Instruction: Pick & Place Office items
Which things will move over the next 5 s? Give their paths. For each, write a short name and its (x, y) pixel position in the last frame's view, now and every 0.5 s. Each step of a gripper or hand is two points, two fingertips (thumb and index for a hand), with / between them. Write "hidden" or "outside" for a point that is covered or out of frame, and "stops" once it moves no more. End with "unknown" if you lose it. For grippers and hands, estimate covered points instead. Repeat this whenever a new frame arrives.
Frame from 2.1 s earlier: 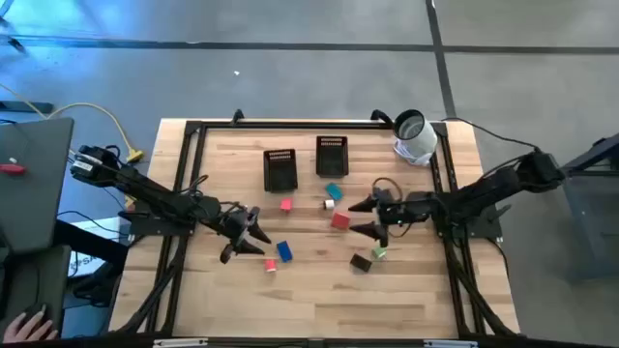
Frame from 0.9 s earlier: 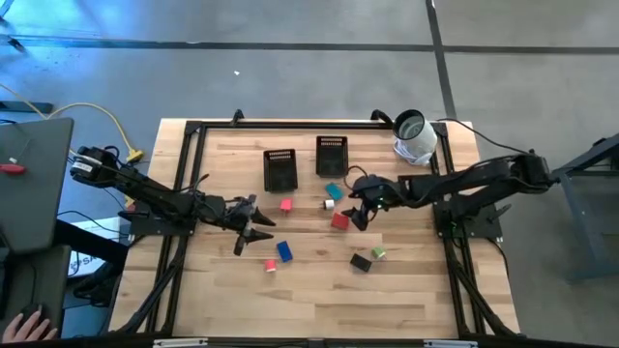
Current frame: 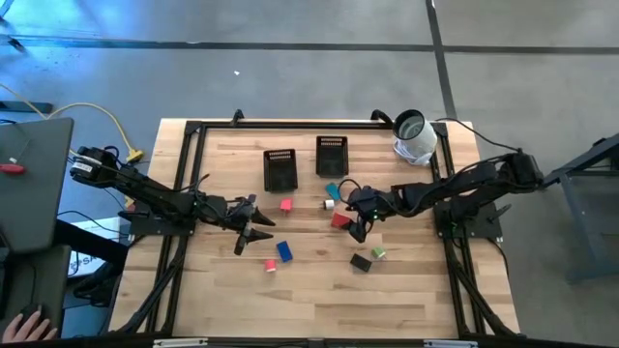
red block: (340, 220) (340, 221) (339, 222) (339, 222) (338, 222) (334, 223) (323, 225) (312, 217) (300, 208) stops
robot's left gripper: (275, 226)/(273, 237) (275, 226)/(273, 236) (276, 224)/(275, 235) (277, 224)/(275, 235) (277, 224)/(275, 235) (277, 224)/(275, 235) (277, 220)/(276, 231) (281, 207)/(281, 218) (287, 202)/(287, 212) (290, 199)/(290, 210) (291, 206)/(290, 218)
robot's right gripper: (340, 226)/(346, 211) (336, 230)/(342, 214) (336, 232)/(342, 216) (335, 233)/(341, 217) (336, 232)/(340, 221) (334, 232)/(337, 223) (322, 234)/(324, 224) (303, 223)/(304, 212) (297, 216)/(297, 205) (296, 215)/(296, 204) (296, 210)/(296, 198)

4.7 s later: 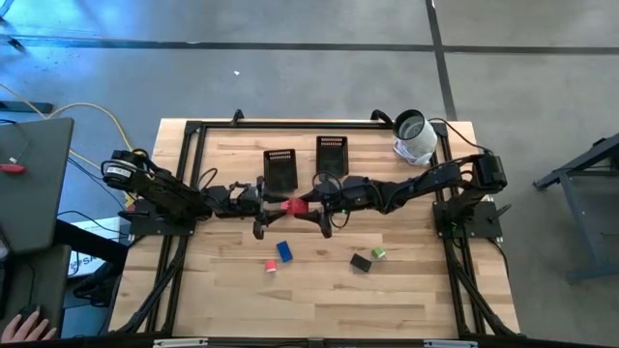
red block: (298, 206) (298, 202) (298, 195) (297, 201) (297, 203) (298, 203) (299, 201) (297, 191) (291, 181) (282, 175) (275, 170)
human hand: (2, 342)/(20, 314) (1, 342)/(19, 314) (0, 278)/(5, 259) (0, 253)/(10, 240) (0, 247)/(9, 237) outside outside outside outside outside outside
robot's left gripper: (291, 201)/(291, 213) (291, 208)/(290, 220) (293, 197)/(293, 214) (294, 189)/(295, 206) (296, 192)/(296, 208) (296, 196)/(297, 208) (297, 195)/(298, 207) (296, 188)/(298, 200) (288, 169)/(293, 181) (277, 161)/(284, 171) (275, 162)/(282, 172)
robot's right gripper: (296, 214)/(296, 202) (296, 209)/(296, 198) (295, 209)/(296, 197) (295, 216)/(295, 204) (295, 216)/(295, 205) (295, 216)/(295, 204) (293, 214)/(296, 191) (300, 216)/(304, 196) (312, 224)/(317, 205) (316, 228)/(322, 208) (316, 228)/(322, 208)

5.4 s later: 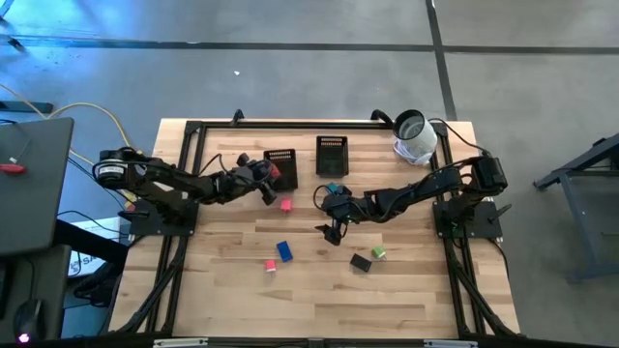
robot's left gripper: (272, 165)/(279, 174) (274, 168)/(281, 177) (271, 163)/(281, 176) (283, 169)/(290, 183) (291, 193)/(294, 209) (293, 220)/(291, 238) (290, 224)/(289, 243) (290, 224)/(289, 243) (291, 224)/(290, 242) stops
robot's right gripper: (316, 228)/(322, 208) (315, 228)/(321, 208) (315, 227)/(321, 207) (314, 224)/(320, 205) (313, 222)/(319, 203) (309, 231)/(314, 211) (303, 244)/(304, 222) (303, 243)/(304, 223) (302, 242)/(303, 223) (321, 227)/(324, 210) (324, 212)/(329, 195)

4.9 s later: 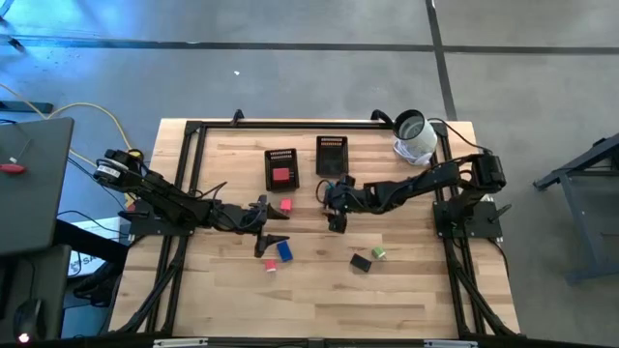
robot's left gripper: (290, 220)/(290, 238) (289, 220)/(290, 238) (290, 218)/(290, 237) (285, 200)/(290, 218) (276, 180)/(285, 196) (274, 171)/(284, 187) (277, 175)/(287, 191) (278, 179)/(287, 195) stops
robot's right gripper: (323, 214)/(327, 197) (326, 215)/(330, 198) (326, 217)/(329, 201) (326, 215)/(329, 202) (322, 210)/(323, 204) (320, 205)/(320, 202) (317, 201)/(318, 196) (316, 204)/(318, 192) stops

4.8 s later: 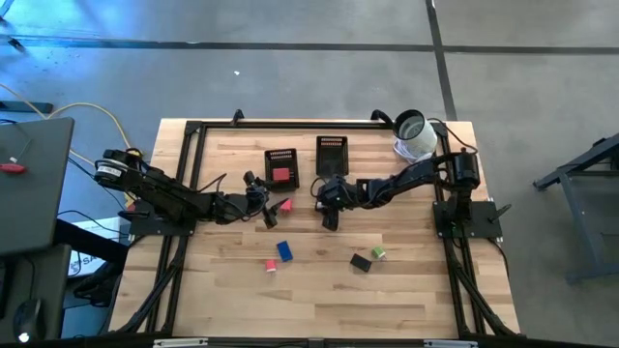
small white roll: (321, 203) (321, 203) (316, 203) (311, 202) (307, 201) (305, 203) (305, 205) (306, 192) (303, 179) (292, 174) (290, 167)
human hand: outside (0, 327)/(18, 311) (4, 338)/(28, 307) (5, 339)/(31, 308) stops
robot's left gripper: (280, 182)/(288, 198) (280, 182)/(288, 198) (283, 187)/(290, 203) (287, 189)/(294, 205) (292, 191)/(297, 207) (294, 193)/(297, 210) (296, 196)/(298, 212) (294, 192)/(297, 207) (293, 198)/(296, 213) (295, 213)/(295, 229) (295, 217)/(295, 233)
robot's right gripper: (317, 209)/(318, 202) (317, 209)/(318, 202) (310, 209)/(311, 203) (302, 207)/(303, 201) (299, 207)/(299, 201) (296, 210)/(296, 204) (296, 211)/(296, 205) (302, 191)/(304, 185) (297, 184)/(298, 177) (285, 178)/(286, 172) (283, 169)/(285, 164)

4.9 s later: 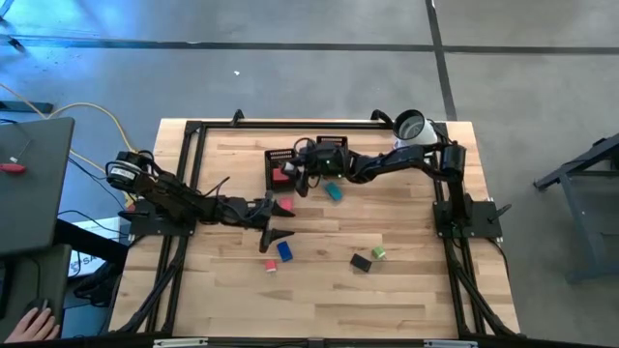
robot's right gripper: (283, 170)/(284, 164) (285, 176)/(287, 171) (286, 180)/(287, 175) (286, 181)/(288, 175) (285, 180)/(288, 173) (285, 180)/(290, 168) (291, 177)/(295, 164) (312, 193)/(316, 179) (323, 197)/(328, 183) (329, 195)/(336, 182) (330, 198)/(336, 186)

